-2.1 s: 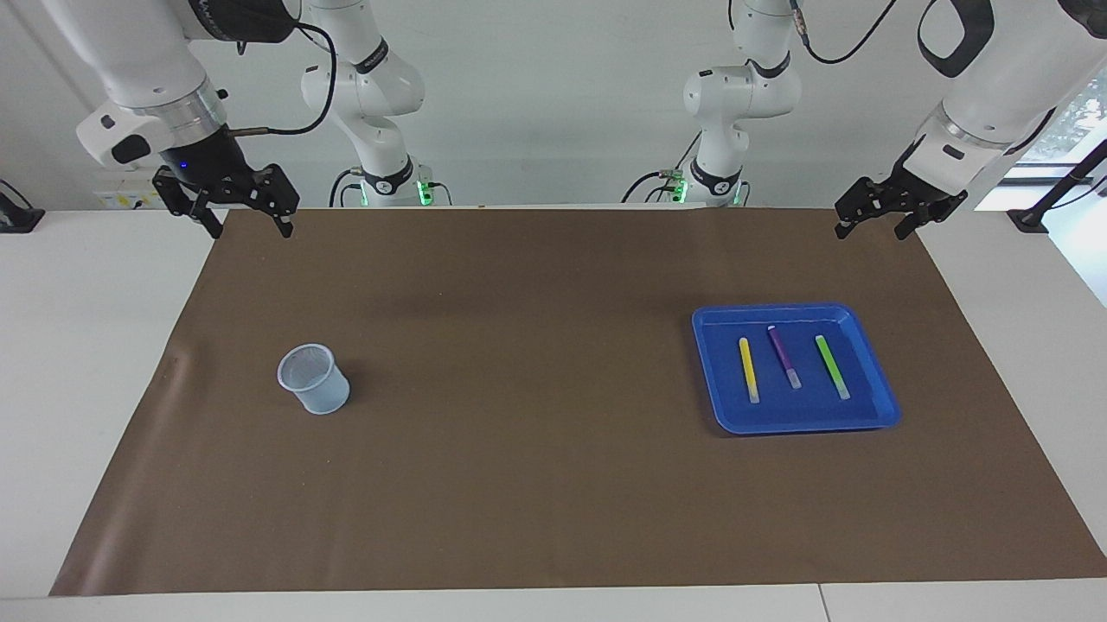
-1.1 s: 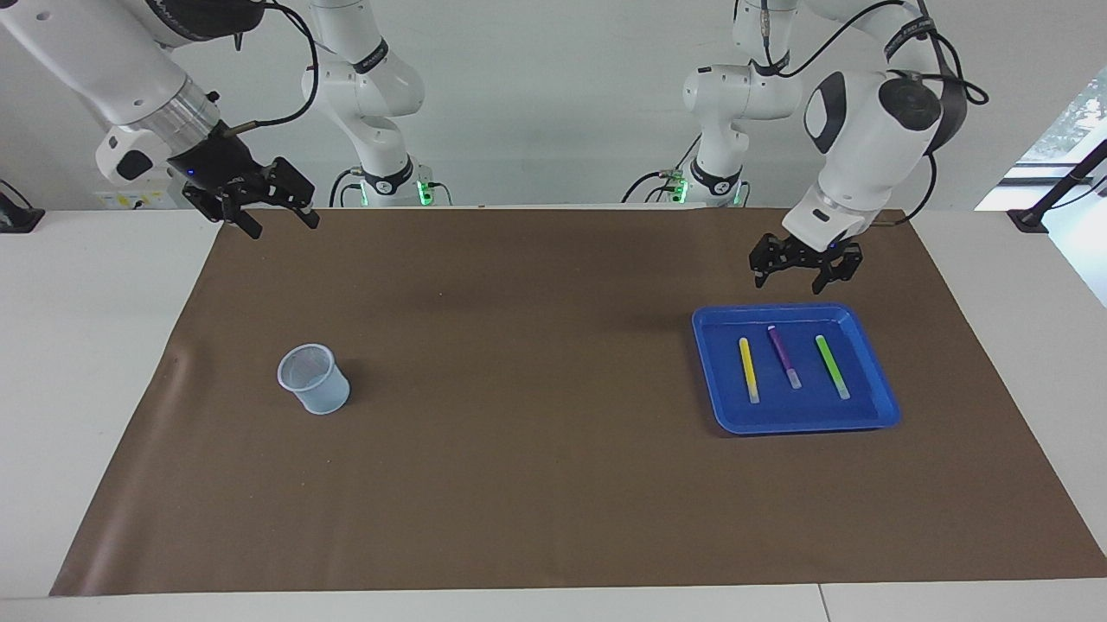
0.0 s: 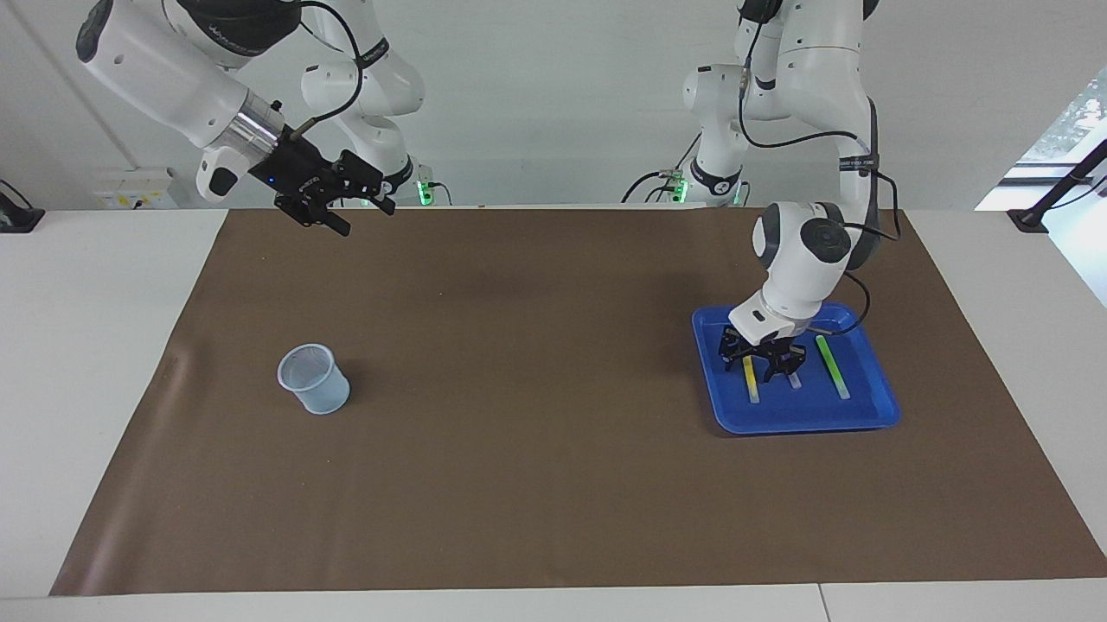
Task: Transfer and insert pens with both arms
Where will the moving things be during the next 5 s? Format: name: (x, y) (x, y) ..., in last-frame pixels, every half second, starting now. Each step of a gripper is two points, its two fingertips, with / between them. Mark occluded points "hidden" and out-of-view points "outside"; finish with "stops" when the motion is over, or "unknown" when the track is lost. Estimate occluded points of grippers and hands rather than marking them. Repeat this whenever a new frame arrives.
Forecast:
yellow pen: (749, 370) (749, 369) (752, 365) (719, 321) (633, 312) (588, 306) (559, 296) (562, 297) (565, 299) (510, 296) (429, 293)
robot's left gripper: (726, 367)/(764, 378) (744, 373)/(752, 375) (754, 350)/(762, 350) (709, 327)/(715, 323) (635, 323)/(636, 316) (570, 308)/(570, 301) (560, 303)/(561, 297) (562, 304)/(563, 298) (567, 307)/(568, 300) (568, 311)/(568, 297) (593, 331)/(603, 298)
robot's right gripper: (349, 230)/(391, 211) (373, 228)/(406, 208) (402, 236)/(429, 217) (479, 260)/(507, 246) (505, 270)/(534, 256) (529, 286)/(555, 276) (528, 289)/(549, 281) (533, 289)/(552, 282) (541, 292)/(546, 290) (543, 289)/(549, 287) (485, 284)/(493, 281)

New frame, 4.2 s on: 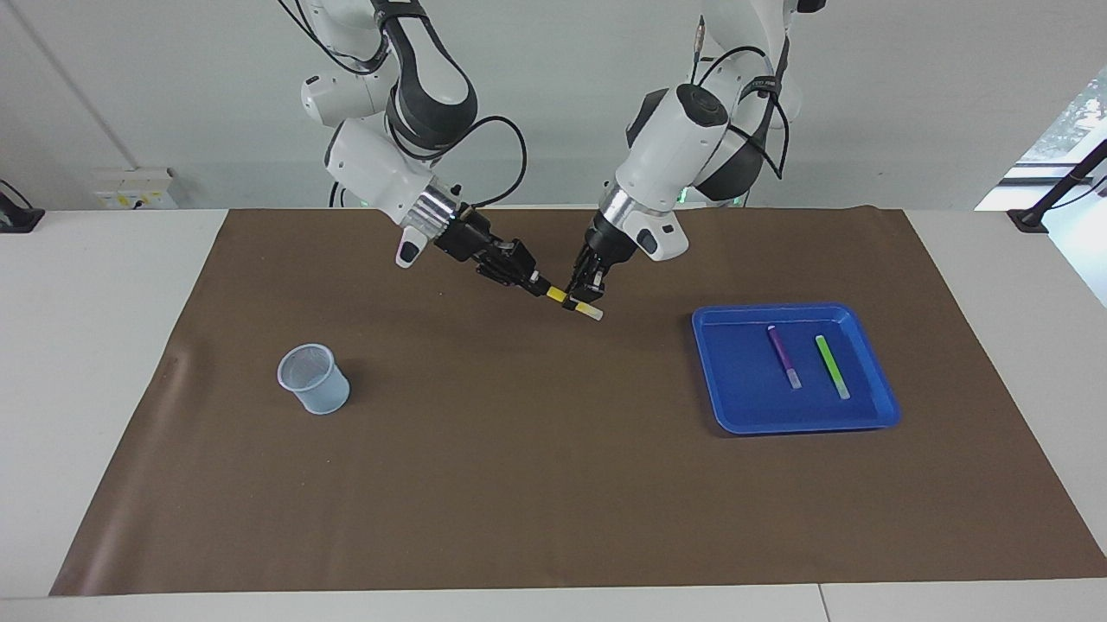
yellow pen: (566, 299) (485, 295) (405, 292) (309, 310) (304, 336) (306, 354) (315, 375) stops
purple pen: (784, 356) (784, 356) (784, 356) (784, 356) (784, 356) (784, 356) (784, 355) (786, 352) (754, 340) (626, 323) (553, 318)
robot's left gripper: (567, 307)/(568, 300) (570, 317)/(572, 293) (610, 339)/(624, 308) (687, 358)/(721, 344) (775, 359)/(820, 359) (765, 355)/(806, 357) (779, 361)/(787, 361) (786, 353)/(794, 352) (726, 350)/(730, 345) (606, 338)/(607, 332) (553, 327)/(553, 320)
robot's right gripper: (541, 292)/(546, 290) (544, 287)/(550, 285) (431, 281)/(440, 277) (295, 305)/(307, 300) (297, 336)/(309, 331) (294, 347)/(305, 342) (266, 345)/(318, 322) (323, 313)/(375, 286) (414, 289)/(456, 272) (467, 289)/(490, 279) (495, 283)/(517, 274)

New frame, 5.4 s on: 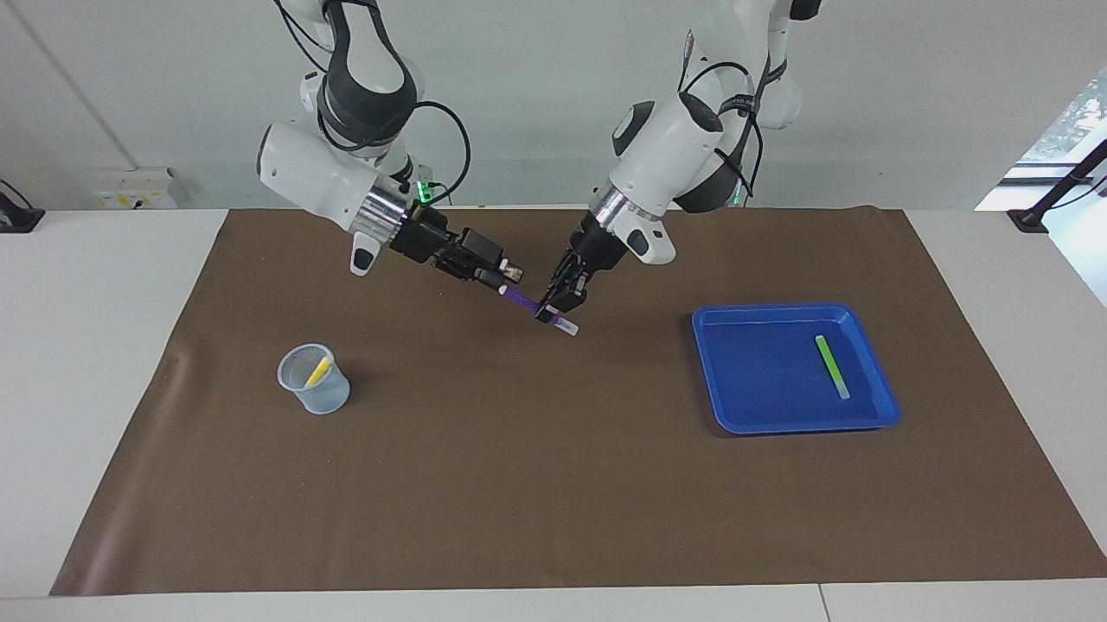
purple pen: (538, 311) (533, 308) (534, 308) (536, 307) (500, 300) (386, 293) (297, 327) (297, 349) (319, 366) (324, 377) (323, 378)
green pen: (832, 366) (832, 366) (832, 366) (832, 366) (832, 366) (832, 366) (832, 366) (832, 365) (831, 357) (839, 335) (709, 319)
robot's left gripper: (539, 319)/(539, 312) (534, 316)/(534, 310) (538, 319)/(538, 313) (546, 328)/(549, 312) (610, 352)/(634, 329) (718, 353)/(758, 347) (796, 354)/(841, 352) (809, 369)/(838, 368) (822, 362)/(830, 362) (826, 330)/(832, 326) (710, 329)/(713, 323)
robot's right gripper: (500, 287)/(517, 280) (499, 291)/(514, 286) (505, 293)/(510, 291) (508, 291)/(512, 290) (465, 284)/(471, 282) (322, 282)/(333, 278) (259, 331)/(270, 325) (278, 334)/(288, 329) (255, 336)/(299, 315) (308, 307)/(357, 272) (405, 272)/(444, 248)

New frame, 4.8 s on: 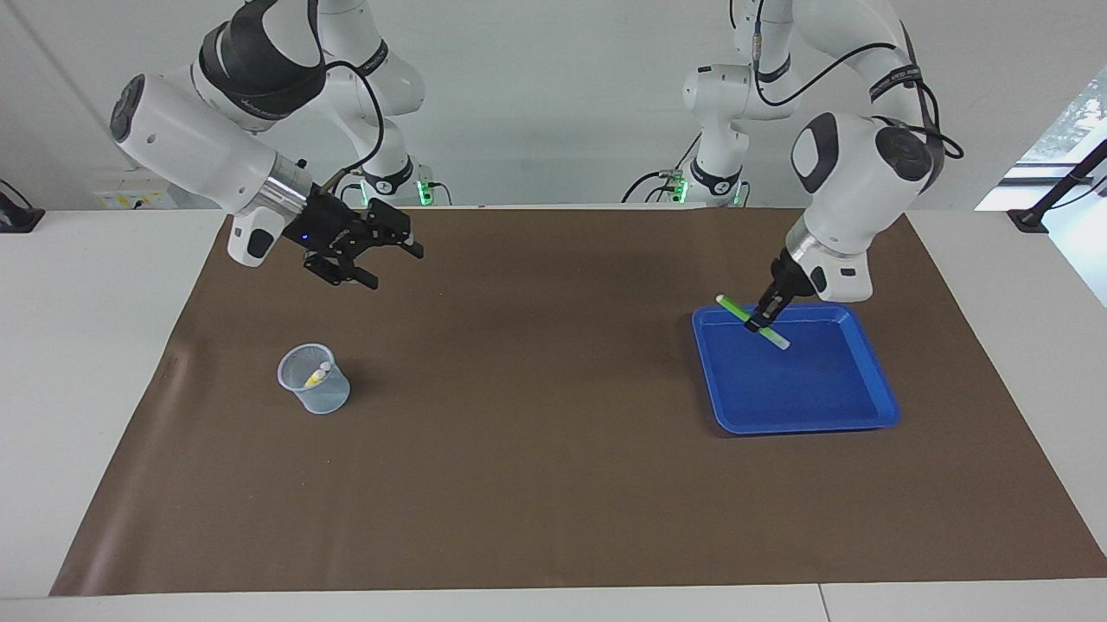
green pen: (752, 321) (622, 315) (554, 301) (531, 291) (522, 285) (522, 285) (522, 285) (522, 287) (461, 278) (352, 297) (286, 329)
robot's left gripper: (755, 328)/(759, 323) (623, 324)/(624, 318) (549, 307)/(548, 301) (525, 294)/(525, 288) (523, 293)/(523, 288) (523, 293)/(523, 288) (524, 295)/(524, 289) (525, 298)/(526, 288) (587, 326)/(602, 297) (676, 334)/(708, 318) (778, 312)/(821, 308)
robot's right gripper: (376, 284)/(418, 255) (442, 269)/(471, 252) (462, 278)/(482, 267) (475, 277)/(490, 270) (483, 277)/(498, 270) (491, 274)/(505, 268) (498, 273)/(503, 270) (497, 273)/(502, 270) (441, 263)/(447, 260) (310, 285)/(320, 281) (254, 318)/(264, 313)

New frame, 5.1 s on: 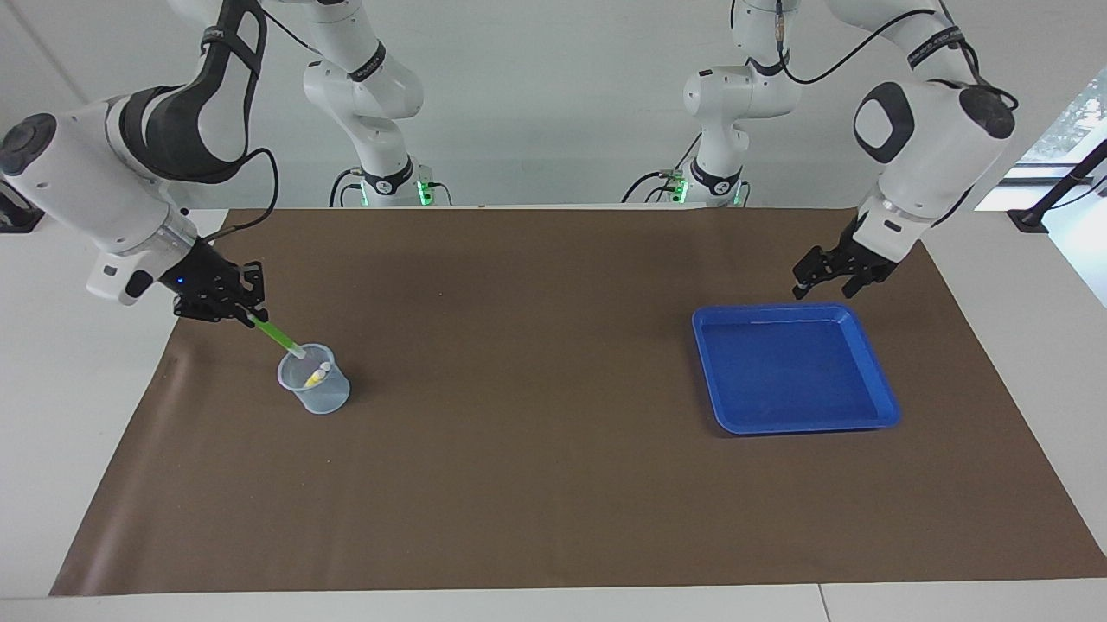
green pen: (277, 335) (293, 342) (297, 350) (306, 370) stops
robot's left gripper: (796, 298)/(842, 296) (850, 243)/(905, 244) (854, 221)/(911, 224) stops
robot's right gripper: (253, 322)/(263, 317) (266, 327)/(276, 322) (268, 335)/(281, 330) (232, 340)/(285, 318) (199, 249)/(262, 233) (206, 221)/(270, 216) (205, 226)/(269, 223) (195, 223)/(260, 220) stops

